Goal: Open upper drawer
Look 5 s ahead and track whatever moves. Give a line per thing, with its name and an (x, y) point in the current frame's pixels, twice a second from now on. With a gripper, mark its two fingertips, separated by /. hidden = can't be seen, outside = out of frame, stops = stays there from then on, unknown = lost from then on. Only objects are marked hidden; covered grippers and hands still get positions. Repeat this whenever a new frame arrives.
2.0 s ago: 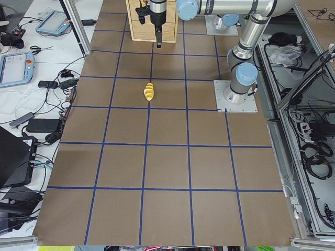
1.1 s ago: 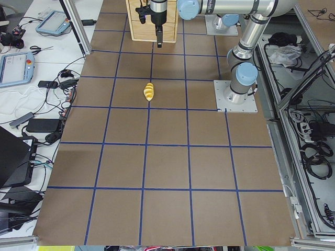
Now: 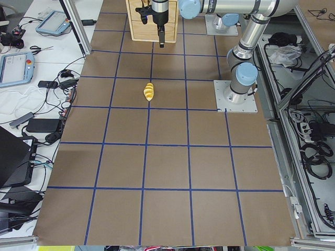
gripper: (162, 47)/(162, 41) (159, 46)/(159, 40) (157, 44)/(157, 38) (153, 37)/(154, 32) (152, 31)/(153, 27) (153, 27)/(154, 24) (153, 23)/(155, 20) (153, 22)/(155, 20) (153, 24)/(155, 21) (152, 25)/(154, 22) (150, 25)/(152, 23)

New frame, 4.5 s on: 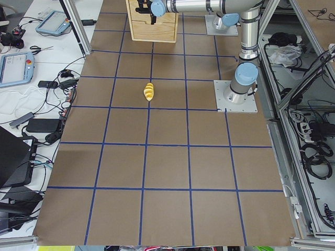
wooden upper drawer with black handle: (152, 2) (152, 3) (152, 4) (151, 5) (151, 7) (151, 10) (151, 12) (151, 13) stops
gripper: (152, 25)/(154, 22) (150, 25)/(152, 23) (148, 26)/(150, 23) (146, 28)/(148, 26) (144, 31)/(146, 28) (143, 33)/(145, 30) (142, 36)/(144, 32) (142, 37)/(143, 33) stops

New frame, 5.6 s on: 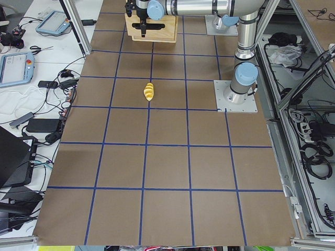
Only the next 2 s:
gripper: (143, 37)/(144, 33) (144, 37)/(145, 33) (144, 37)/(145, 33) (149, 46)/(149, 40) (151, 49)/(151, 44)

